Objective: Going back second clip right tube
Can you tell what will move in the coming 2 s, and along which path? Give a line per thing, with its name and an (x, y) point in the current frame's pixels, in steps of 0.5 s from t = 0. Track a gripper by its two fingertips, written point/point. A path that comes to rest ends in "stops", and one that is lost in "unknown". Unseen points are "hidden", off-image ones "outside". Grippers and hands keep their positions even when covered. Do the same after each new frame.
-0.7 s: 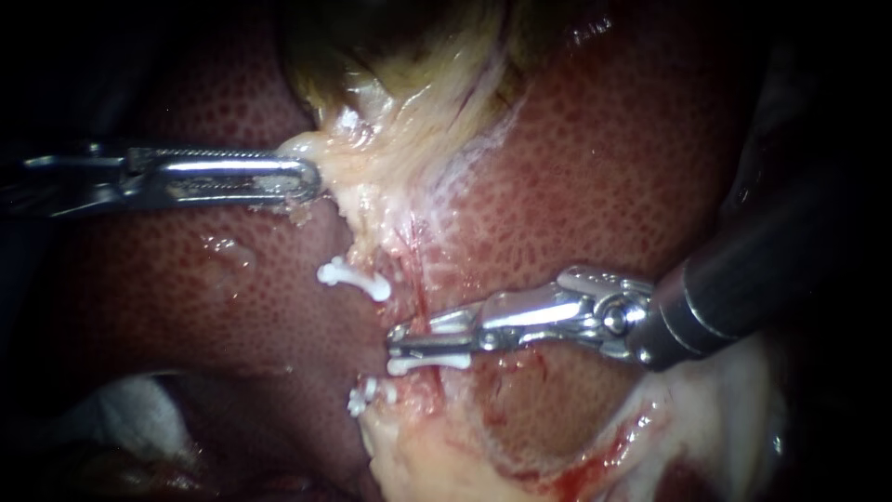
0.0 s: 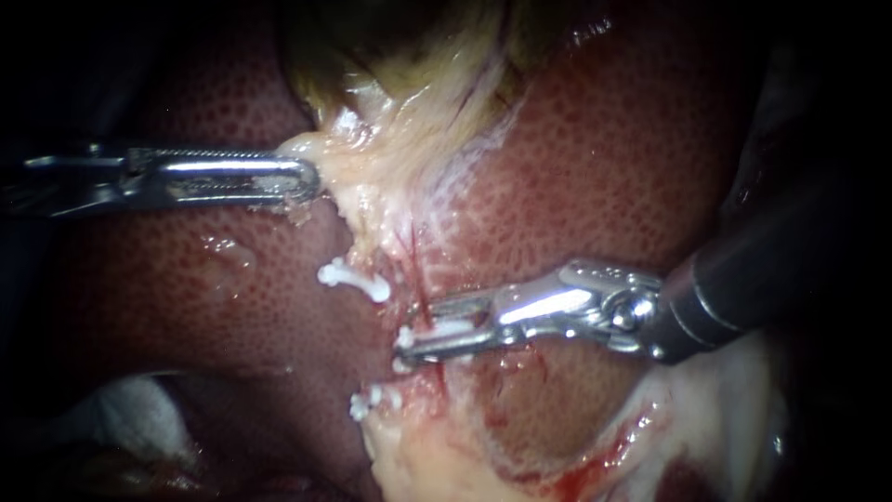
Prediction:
left gripper: (319, 176)/(315, 190) (318, 176)/(314, 190) (317, 176)/(314, 190) (339, 183)/(335, 198) (384, 198)/(380, 213)
right gripper: (415, 312)/(394, 363) (447, 285)/(432, 340) (497, 260)/(498, 325) (539, 242)/(542, 313) (540, 245)/(542, 315)

